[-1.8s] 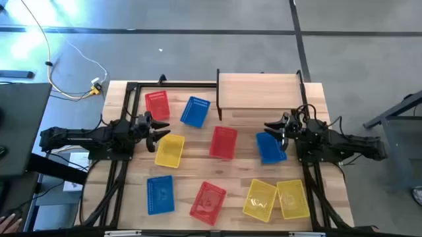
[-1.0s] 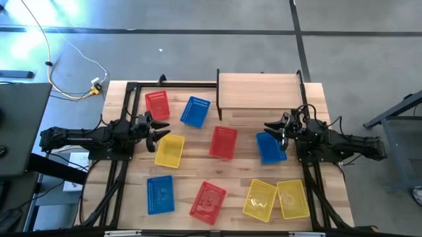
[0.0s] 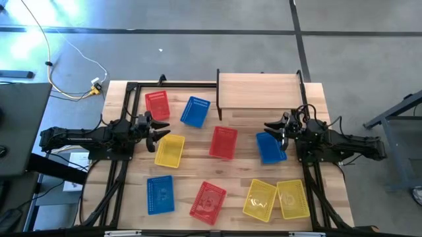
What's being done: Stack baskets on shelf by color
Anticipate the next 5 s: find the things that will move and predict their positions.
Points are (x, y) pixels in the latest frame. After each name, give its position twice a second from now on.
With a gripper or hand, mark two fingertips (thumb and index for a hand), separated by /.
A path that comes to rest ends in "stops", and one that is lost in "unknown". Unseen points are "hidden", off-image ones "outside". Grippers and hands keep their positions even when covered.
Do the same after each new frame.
robot's right gripper: (264, 129)/(264, 125) (264, 129)/(264, 125) (264, 129)/(264, 125) (264, 128)/(264, 125) (266, 124)/(265, 124) (275, 120)/(274, 120) (271, 126)/(272, 127) (276, 137)/(280, 137) (279, 141)/(284, 140) (280, 146)/(285, 145) (280, 146)/(285, 145)

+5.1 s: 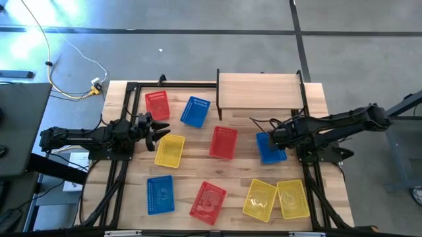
blue plastic basket: (271, 147) (271, 147) (271, 147) (271, 147) (269, 149) (265, 148) (264, 132) (273, 102) (282, 87) (287, 87) (287, 89)
robot's right gripper: (280, 146)/(285, 145) (277, 143)/(282, 142) (278, 142)/(282, 141) (278, 144)/(283, 142) (280, 148)/(281, 147) (273, 145)/(273, 145) (273, 130)/(273, 130) (282, 101)/(282, 101) (293, 86)/(293, 86) (297, 90)/(297, 90) (295, 91)/(295, 91)

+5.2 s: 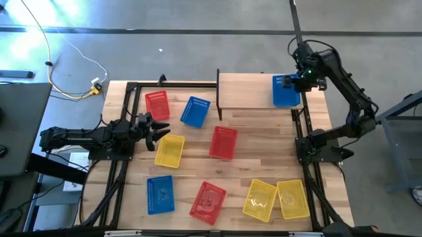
yellow plastic basket: (169, 151) (169, 151) (169, 151) (169, 151) (169, 151) (169, 151) (170, 150) (172, 149) (183, 150) (200, 121) (215, 96)
robot's left gripper: (170, 126)/(171, 131) (170, 126)/(171, 131) (170, 125)/(170, 129) (167, 122)/(167, 126) (168, 141)/(168, 147) (168, 158)/(166, 164) (167, 161)/(166, 167) (167, 163)/(167, 165) (179, 164)/(179, 164) (196, 130)/(196, 130) (216, 102)/(216, 102)
robot's right gripper: (296, 92)/(296, 92) (296, 91)/(297, 91) (299, 87)/(302, 88) (294, 85)/(297, 85) (287, 95)/(290, 95) stops

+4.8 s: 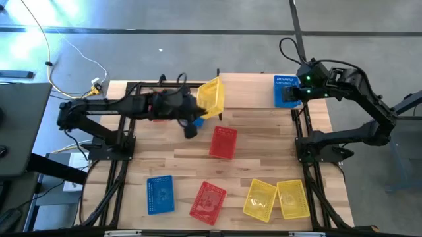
yellow plastic basket: (210, 98) (222, 92) (231, 88) stops
robot's left gripper: (208, 110)/(208, 110) (226, 97)/(226, 97) (231, 102)/(231, 102) (230, 102)/(230, 102) (230, 100)/(230, 102) (232, 100)/(233, 103) (229, 96)/(230, 102) (209, 96)/(210, 102) (195, 116)/(196, 122) (190, 128)/(191, 134) (181, 120)/(183, 126)
robot's right gripper: (285, 95)/(288, 95) (286, 94)/(289, 94) (286, 94)/(289, 94) (286, 94)/(289, 94) (286, 94)/(289, 94) (286, 94)/(289, 94) (283, 97)/(285, 97) (266, 109)/(268, 108) (243, 125)/(245, 122) (230, 144)/(232, 138) (222, 157)/(223, 151)

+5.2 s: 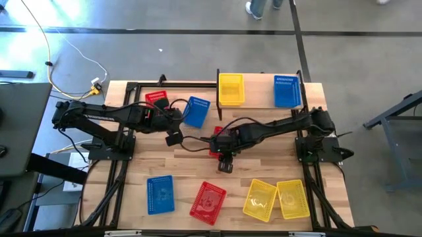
red plastic basket: (224, 142) (224, 142) (224, 143) (227, 140) (231, 137) (242, 113) (256, 88) (262, 84) (260, 87) (258, 89) (258, 90)
robot's right gripper: (220, 158)/(221, 152) (219, 162)/(220, 156) (221, 160)/(221, 159) (221, 163)/(221, 163) (227, 155)/(227, 155) (242, 130)/(242, 130) (259, 104)/(259, 104) (263, 101)/(263, 101) (261, 105)/(261, 105) stops

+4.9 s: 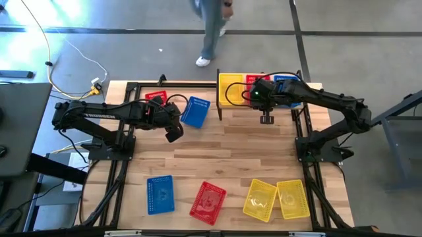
hand with wristwatch on the left: (224, 16)/(227, 19) (165, 34)/(168, 38) (95, 51)/(99, 55) (27, 91)/(28, 100) (0, 110)/(0, 121) (0, 112)/(0, 123) (0, 111)/(0, 122) stops
robot's left gripper: (173, 115)/(176, 120) (173, 116)/(176, 121) (174, 116)/(176, 121) (174, 118)/(177, 124) (175, 116)/(175, 122) (175, 102)/(178, 106) (178, 102)/(182, 106) (181, 106)/(185, 109) (182, 109)/(186, 112) (183, 111)/(187, 114) (185, 112)/(185, 112)
robot's right gripper: (259, 105)/(259, 105) (259, 104)/(259, 103) (259, 106)/(259, 102) (255, 107)/(256, 104) (251, 110)/(252, 107) (251, 111)/(252, 107) stops

